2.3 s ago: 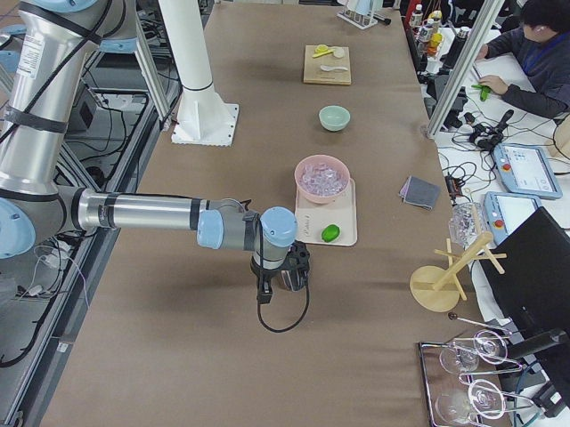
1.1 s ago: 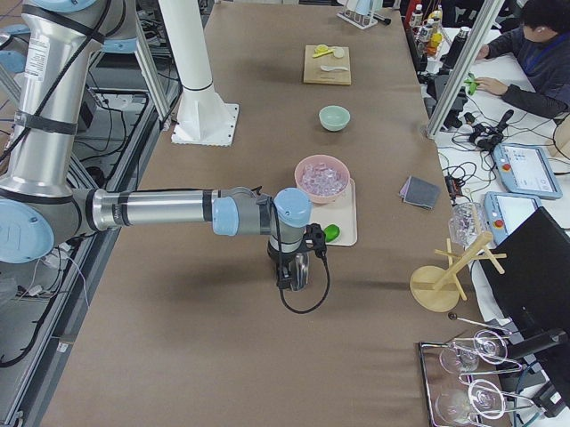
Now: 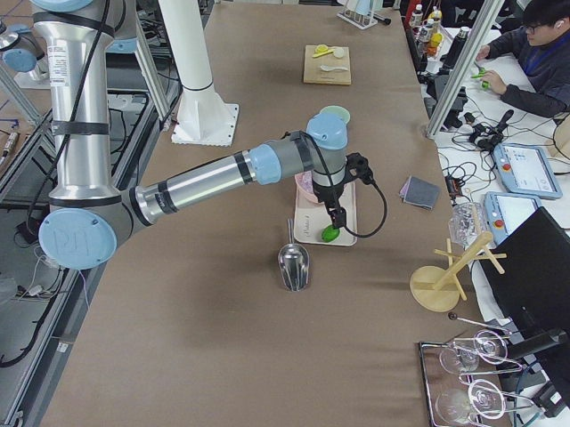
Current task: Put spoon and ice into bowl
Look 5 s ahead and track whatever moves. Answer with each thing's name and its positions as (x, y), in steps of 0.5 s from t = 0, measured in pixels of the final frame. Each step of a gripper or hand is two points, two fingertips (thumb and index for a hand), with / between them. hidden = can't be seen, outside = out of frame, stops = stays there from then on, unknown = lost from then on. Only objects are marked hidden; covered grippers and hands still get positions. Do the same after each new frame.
white spoon: (332, 68) (332, 68) (332, 68) (332, 68) (332, 68) (332, 68) (333, 70) (335, 75) (337, 80) (337, 90) (336, 104)
robot's left gripper: outside (335, 6)/(329, 10) (338, 26)/(336, 32) (339, 47)/(339, 56) (340, 56)/(341, 65) (340, 63)/(341, 69) (341, 67)/(341, 68) (343, 66)/(344, 67) (345, 77)/(347, 78) (343, 91)/(346, 91) (345, 98)/(347, 98)
robot's right gripper: (322, 202)/(336, 226) (339, 163)/(347, 185) (337, 151)/(338, 169) (335, 154)/(335, 171) (335, 154)/(334, 170) (335, 153)/(333, 170) (335, 153)/(333, 170) (334, 154)/(333, 171) (335, 155)/(334, 172) (333, 152)/(333, 170) (330, 151)/(329, 169)

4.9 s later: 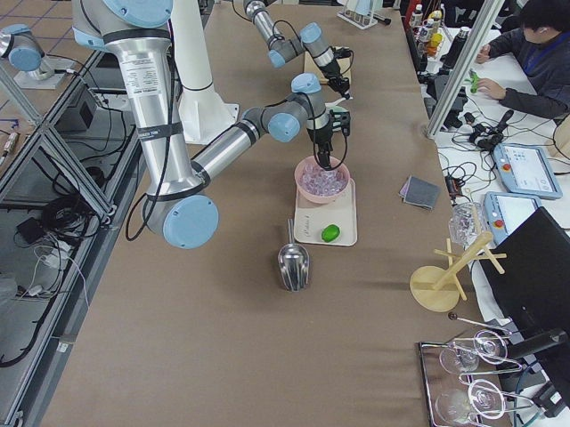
white spoon: (336, 102) (338, 112) stops
clear ice cube: (329, 177) (329, 177) (329, 177) (329, 177) (329, 176) (329, 176) (329, 175) (330, 161) (332, 141) (333, 129) (334, 119)
robot's left gripper: (345, 97)/(348, 97) (341, 99)/(345, 100) (335, 76)/(338, 82) (337, 48)/(336, 54) (337, 44)/(336, 50) (337, 43)/(336, 50) (337, 43)/(336, 50) (337, 41)/(336, 47) (344, 15)/(341, 23) outside outside
robot's right gripper: (330, 151)/(330, 169) (327, 152)/(326, 169) (327, 155)/(326, 172) (330, 165)/(329, 178) (329, 167)/(329, 178) (330, 167)/(330, 176) (330, 170)/(329, 175) (332, 157)/(332, 162) (334, 137)/(333, 142) (337, 123)/(335, 128) (337, 115)/(335, 119)

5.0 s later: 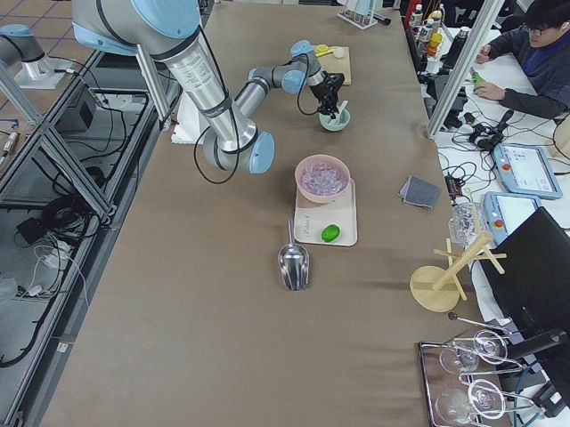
hand on the left: (481, 61)/(476, 61) (484, 59)/(481, 62) (516, 63)/(510, 68) (530, 64)/(524, 70) (539, 65)/(535, 70) (506, 63)/(501, 68) (498, 63)/(493, 69) stops
hand on the right: (480, 83)/(474, 85) (479, 83)/(473, 85) (492, 72)/(486, 77) (493, 60)/(487, 66) (491, 47)/(486, 54) (498, 63)/(492, 67) (500, 66)/(494, 69) stops
robot's right gripper: (337, 114)/(334, 119) (333, 108)/(329, 115) (339, 102)/(331, 116) (354, 115)/(350, 130) (358, 133)/(359, 150) (343, 179)/(347, 198) (307, 238)/(306, 262) (287, 261)/(284, 288) (275, 267)/(277, 296) (265, 269)/(266, 299) (265, 268)/(267, 298)

